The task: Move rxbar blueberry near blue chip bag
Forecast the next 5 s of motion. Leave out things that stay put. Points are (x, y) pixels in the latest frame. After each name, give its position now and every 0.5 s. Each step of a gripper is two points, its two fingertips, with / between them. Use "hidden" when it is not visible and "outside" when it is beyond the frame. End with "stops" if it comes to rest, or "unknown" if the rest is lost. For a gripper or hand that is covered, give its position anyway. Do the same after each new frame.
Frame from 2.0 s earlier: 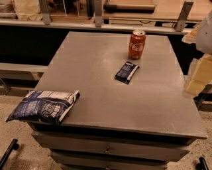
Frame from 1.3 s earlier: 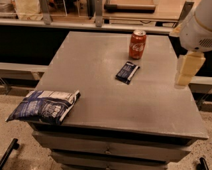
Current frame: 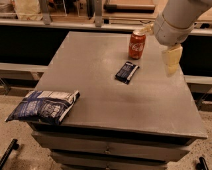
dark blue rxbar snack bar: (127, 72) (127, 72) (127, 72) (127, 72) (127, 72) (127, 72) (128, 72) (128, 70) (130, 66) (130, 64) (127, 65)
robot gripper with yellow fingers: (139, 32)/(169, 75) (130, 33)/(166, 68) (122, 40)/(162, 66) (118, 49)/(159, 69) (116, 55)/(157, 75) (118, 66)/(142, 79) (119, 70)/(135, 80) (120, 69)/(134, 77) (121, 64)/(136, 74) (121, 61)/(136, 71) (119, 62)/(133, 72)

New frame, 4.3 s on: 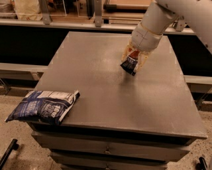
dark blue rxbar snack bar: (132, 64) (128, 65) (125, 65) (120, 69) (110, 76) (100, 84) (95, 89) (93, 94) (89, 101) (88, 101) (88, 102)
robot gripper with yellow fingers: (122, 61)/(136, 71) (120, 62)/(134, 72) (117, 63)/(132, 72) (112, 66)/(127, 75) (103, 77)/(119, 82) (93, 87)/(110, 89) (88, 93)/(106, 94) (84, 96)/(103, 96) (78, 97)/(100, 97) (70, 89)/(111, 91) (63, 82)/(123, 86)

